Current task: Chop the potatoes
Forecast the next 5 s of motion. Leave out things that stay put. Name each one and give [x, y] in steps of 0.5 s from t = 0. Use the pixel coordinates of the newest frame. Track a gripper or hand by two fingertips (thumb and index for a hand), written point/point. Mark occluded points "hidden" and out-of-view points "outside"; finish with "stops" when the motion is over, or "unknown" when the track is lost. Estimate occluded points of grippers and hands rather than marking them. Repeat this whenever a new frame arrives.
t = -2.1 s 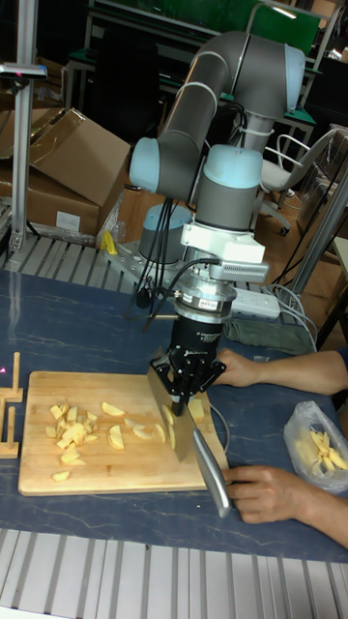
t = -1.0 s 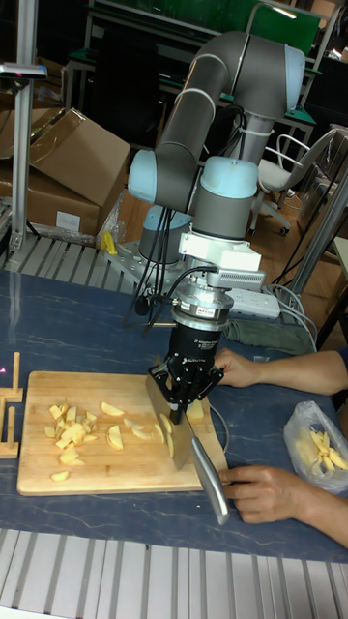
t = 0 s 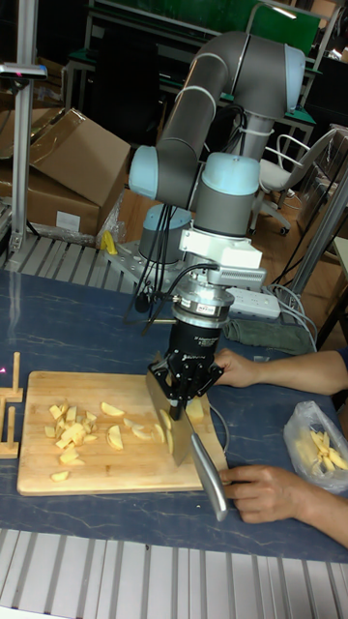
steel cleaver: [181, 433] [181, 434] [180, 435] [180, 435] [174, 429] [170, 424] [172, 418] [177, 417] [183, 416] [185, 416] [182, 417]
potato slice: [166, 419] [165, 420] [165, 421] [165, 422] [158, 416] [154, 411] [154, 404] [159, 401] [166, 399] [170, 397] hidden
potato slice: [170, 442] [169, 442] [169, 443] [169, 444] [162, 438] [158, 433] [159, 428] [164, 424] [170, 422] [168, 425] [154, 436]
black two-finger gripper: [174, 419]/[179, 418] [174, 420]/[179, 419] [173, 421]/[178, 420] [173, 422]/[178, 420] [167, 415]/[172, 414] [163, 411]/[168, 410] [163, 405]/[168, 404] [168, 403]/[173, 401] [174, 400]/[180, 399] [176, 400]/[182, 399] [173, 401]/[179, 400]
human hand on the left: [239, 472]/[217, 476] [239, 472]/[217, 476] [239, 472]/[217, 476] [239, 472]/[216, 476] [239, 472]/[216, 476] [239, 472]/[216, 477] [240, 474]/[217, 477] [214, 454]/[192, 457] [182, 429]/[161, 431] [163, 416]/[141, 419] [165, 421]/[137, 427]

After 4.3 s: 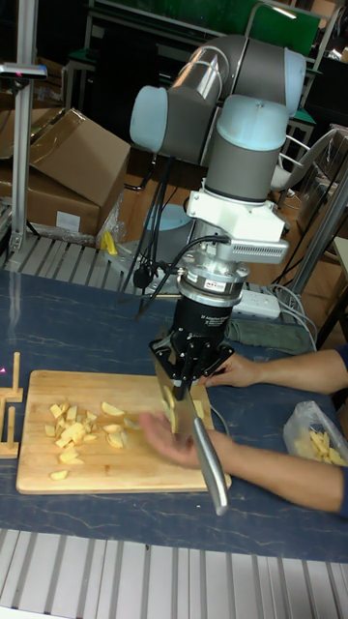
steel cleaver: [186, 416] [183, 416] [180, 417] [178, 418] [174, 417] [171, 416] [167, 414] [155, 403] [142, 392] [131, 376] [122, 362]
large potato chunk: [192, 412] [192, 412] [192, 412] [192, 412] [192, 412] [192, 412] [192, 412] [185, 422] [178, 432] [172, 434] [168, 435]
potato slice: [170, 397] hidden hidden hidden hidden hidden [96, 427] stops
potato slice: [173, 420] [160, 432] [146, 443] [135, 452] hidden hidden hidden hidden [101, 434] stops
potato wedge: [115, 439] [115, 439] [115, 439] [115, 439] [108, 442] [101, 444] [94, 446] [92, 446] stops
black two-finger gripper: [178, 399]/[183, 398] [174, 400]/[180, 399] [171, 401]/[177, 400] [168, 402]/[174, 401] [165, 401]/[171, 400] [162, 399]/[168, 398] [159, 398]/[165, 397] [147, 388]/[153, 387] [135, 378]/[141, 377] [125, 363]/[131, 362] [116, 350]/[122, 348]
human hand on the left: [162, 414]/[142, 416] [164, 419]/[138, 424] [166, 423]/[135, 432] [167, 427]/[132, 438] [154, 423]/[122, 433] [140, 419]/[111, 428] [126, 416]/[101, 423] [150, 419]/[131, 424] [173, 423]/[160, 425] [199, 421]/[188, 413] [211, 419]/[198, 405]

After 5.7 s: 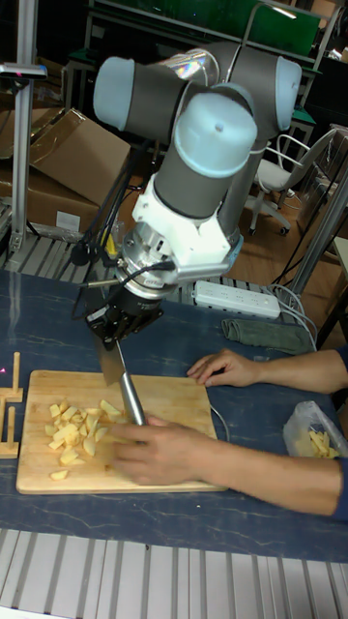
steel cleaver: [114, 356] [114, 360] [113, 364] [119, 371] [133, 384] [154, 404] [174, 423] [182, 429] [182, 427] [181, 431] [179, 435]
black two-finger gripper: [109, 348]/[115, 347] [107, 351]/[113, 350] [105, 356]/[111, 355] [108, 360]/[114, 358] [122, 370]/[128, 369] [144, 389]/[150, 388] [166, 409]/[171, 408] [175, 415]/[180, 415] [175, 413]/[180, 413] [173, 416]/[178, 416] [171, 419]/[176, 419]
human hand on the left: [147, 419]/[110, 430] [144, 418]/[116, 428] [141, 418]/[123, 426] [162, 425]/[145, 444] [192, 437]/[173, 464] [213, 448]/[194, 469] [235, 460]/[214, 474] [244, 464]/[223, 477] stops

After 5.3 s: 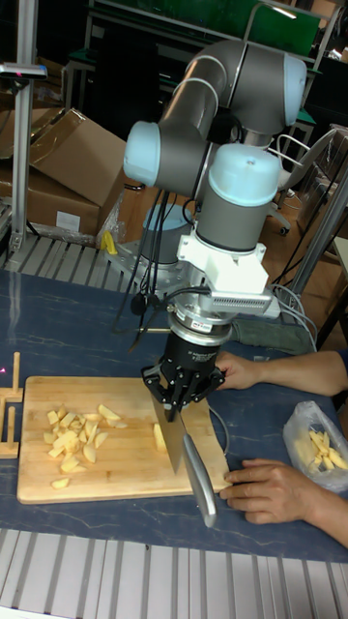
steel cleaver: [178, 437] [179, 440] [179, 443] [179, 445] [179, 445] [178, 445] [178, 448] [177, 451] [178, 456] [179, 445] [181, 431]
black two-finger gripper: [170, 421]/[175, 420] [170, 424]/[175, 423] [170, 427]/[175, 427] [169, 429]/[175, 429] [169, 429]/[174, 429] [169, 430]/[174, 429] [168, 432]/[173, 432] [168, 435]/[173, 434] [168, 439]/[173, 438] [170, 429]/[175, 428] [172, 416]/[177, 414]

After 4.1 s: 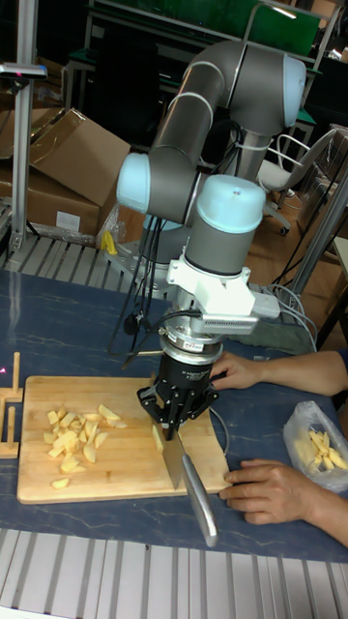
steel cleaver: [178, 456] [180, 442] [182, 429] [183, 438] [184, 448] [184, 450] [184, 451] [183, 452] [180, 449] [176, 437] [177, 425]
black two-finger gripper: [168, 439]/[173, 439] [170, 426]/[176, 425] [172, 413]/[178, 412] [173, 423]/[179, 422] [175, 432]/[180, 431] [176, 435]/[181, 434] [175, 436]/[180, 435] [174, 437]/[179, 436] [171, 434]/[176, 433] [167, 423]/[172, 422] [168, 411]/[173, 410]

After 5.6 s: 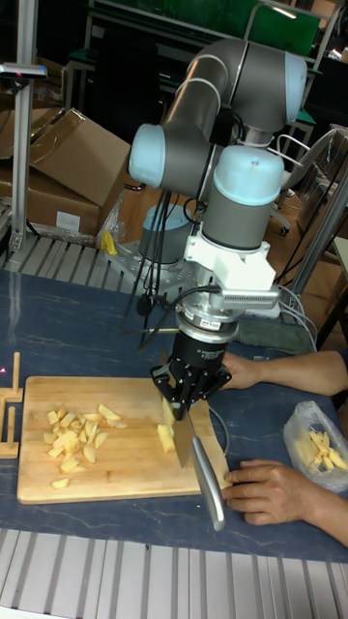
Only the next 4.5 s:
steel cleaver: [187, 435] [186, 441] [184, 448] [184, 451] [183, 449] [183, 447] [184, 443] [186, 440] [188, 439] [189, 446]
black two-finger gripper: [178, 419]/[183, 418] [177, 426]/[182, 425] [176, 432]/[181, 431] [175, 436]/[181, 435] [174, 436]/[179, 434] [173, 434]/[178, 433] [174, 429]/[180, 428] [176, 425]/[181, 424] [177, 423]/[183, 422] [178, 430]/[184, 429]

